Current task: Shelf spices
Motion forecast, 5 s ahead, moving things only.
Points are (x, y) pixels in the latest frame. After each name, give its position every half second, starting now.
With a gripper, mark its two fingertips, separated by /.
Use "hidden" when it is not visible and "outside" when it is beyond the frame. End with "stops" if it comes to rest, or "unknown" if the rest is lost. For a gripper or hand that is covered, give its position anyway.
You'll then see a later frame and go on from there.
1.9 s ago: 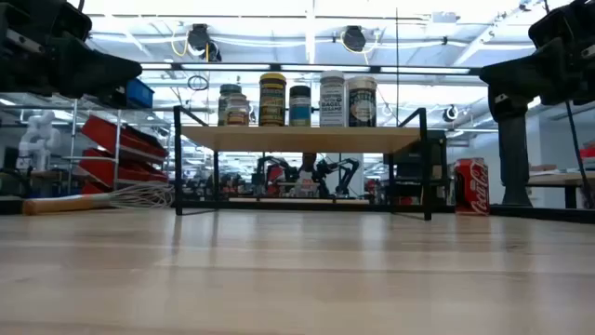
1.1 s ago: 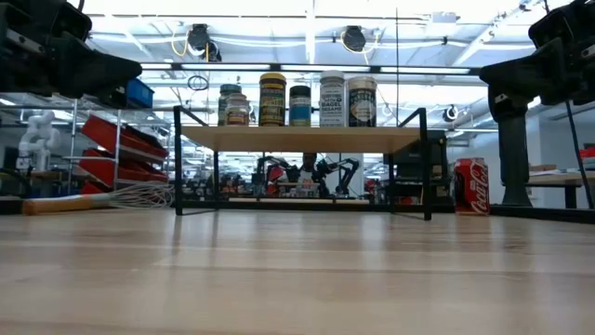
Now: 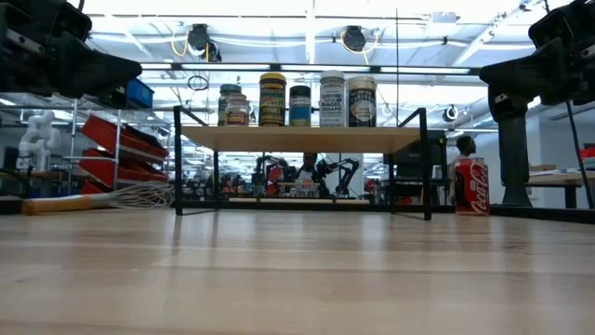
robot's right gripper: (479, 76)/(479, 76) (479, 76)/(479, 76) (479, 76)/(479, 76) (479, 76)/(479, 76) (479, 76)/(479, 76) (479, 75)/(479, 75) (479, 76)/(479, 76) (479, 73)/(479, 73) (480, 57)/(480, 57) outside outside

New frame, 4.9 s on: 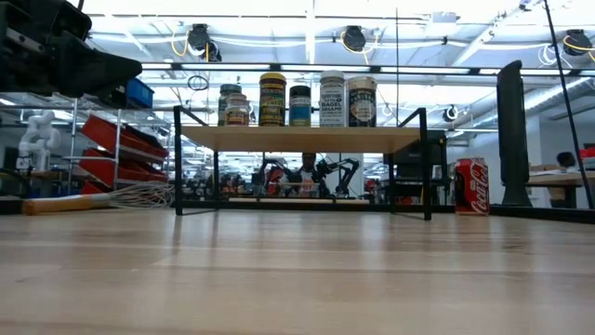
robot's left gripper: (141, 70)/(139, 69) (141, 66)/(140, 65) (149, 11)/(147, 9) outside outside outside outside stops
robot's right gripper: outside outside outside outside outside (425, 10)/(425, 10) (401, 27)/(401, 27) (383, 23)/(384, 26) (366, 46)/(366, 55) (360, 67)/(361, 79) (355, 81)/(356, 92)

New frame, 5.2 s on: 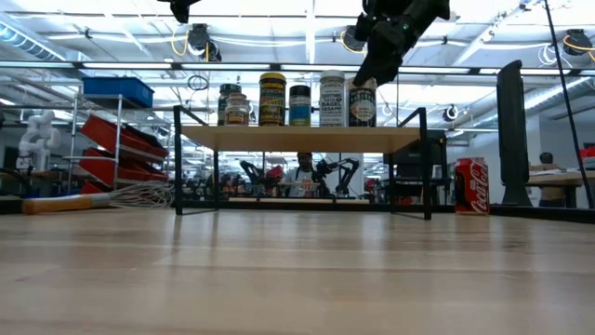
furikake jar with beige lid: (362, 103) (363, 103) (367, 101) (386, 74) (424, 47) (473, 49) (493, 113) (494, 156) (519, 171) (512, 170) (502, 174)
robot's right gripper: (354, 84)/(355, 95) (357, 89)/(358, 98) (360, 89)/(360, 98) (380, 56)/(380, 69) outside/(414, 19) outside/(465, 9) (482, 89)/(469, 111) (480, 133)/(473, 145) (514, 143)/(502, 155) (496, 139)/(491, 148) (495, 152)/(488, 157)

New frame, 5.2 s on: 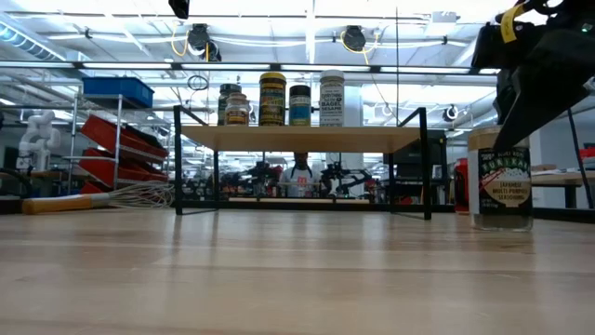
robot's left gripper: outside outside outside (249, 23)/(256, 11) (260, 30)/(264, 15) (267, 47)/(273, 40) (268, 64)/(273, 53) (276, 87)/(279, 76) (276, 88)/(279, 77) (276, 88)/(278, 80) (279, 83)/(280, 74)
robot's right gripper: (497, 148)/(487, 155) (482, 102)/(471, 117) (462, 23)/(449, 52) outside/(443, 20) stops

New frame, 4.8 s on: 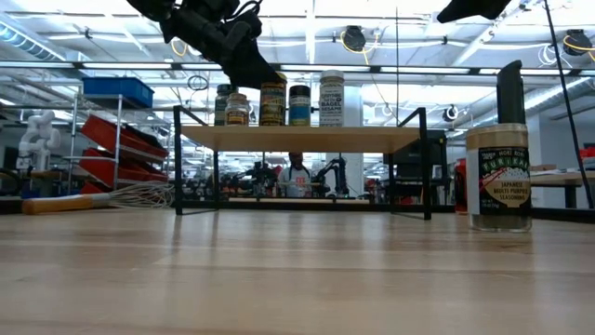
seasoning jar with yellow lid: (273, 100) (278, 76) (291, 44) (331, 48) (381, 103) (411, 127) (423, 143) (435, 159) (437, 177) stops
robot's left gripper: (277, 87)/(279, 79) (282, 64)/(283, 53) (293, 22)/(290, 4) (341, 15)/outside (382, 78)/(393, 60) (408, 99)/(423, 82) (441, 123)/(461, 112) (433, 129)/(454, 122) (436, 139)/(457, 136) (436, 137)/(457, 135) (438, 131)/(460, 128)
robot's right gripper: outside/(440, 18) outside/(440, 19) outside/(440, 19) outside/(438, 5) outside/(444, 11) stops

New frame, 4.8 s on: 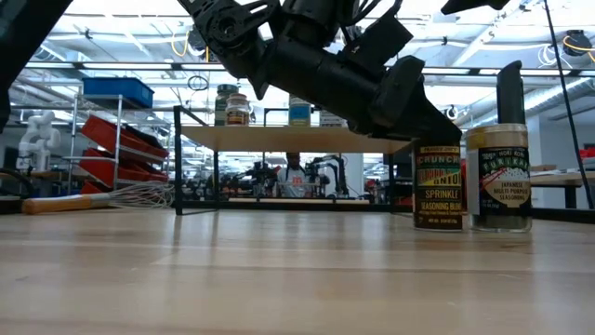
robot's left gripper: (437, 135)/(458, 133) (439, 122)/(461, 118) (409, 104)/(425, 96) (367, 133)/(372, 125) (401, 169)/(409, 166) (413, 160)/(424, 157) (418, 158)/(430, 156) (416, 159)/(428, 157) (419, 151)/(433, 148) (421, 144)/(436, 140) (409, 135)/(421, 131)
robot's right gripper: outside/(444, 10) outside/(444, 10) outside/(447, 15) outside/(445, 20) stops

